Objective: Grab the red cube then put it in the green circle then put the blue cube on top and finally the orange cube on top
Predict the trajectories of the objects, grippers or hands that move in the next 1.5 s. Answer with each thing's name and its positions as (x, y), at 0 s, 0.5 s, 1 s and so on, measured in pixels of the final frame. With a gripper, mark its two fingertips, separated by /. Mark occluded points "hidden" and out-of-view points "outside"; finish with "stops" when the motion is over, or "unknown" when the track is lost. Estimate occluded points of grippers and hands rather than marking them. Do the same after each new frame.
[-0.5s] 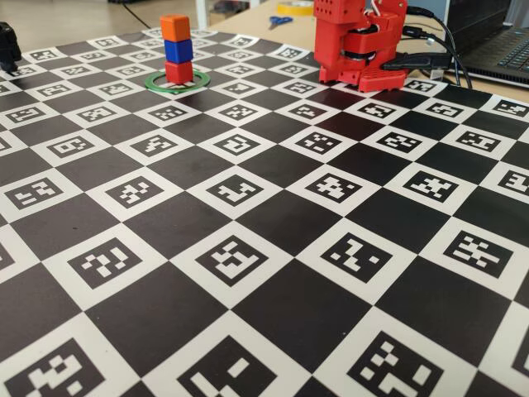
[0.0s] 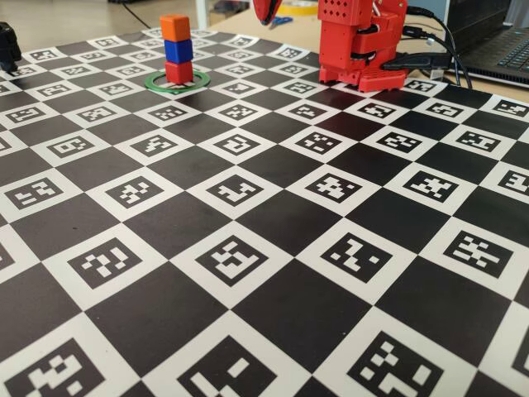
red robot gripper: (266, 25)/(262, 22) (279, 76)/(275, 74) (285, 92)/(280, 90) (288, 102)/(283, 99)

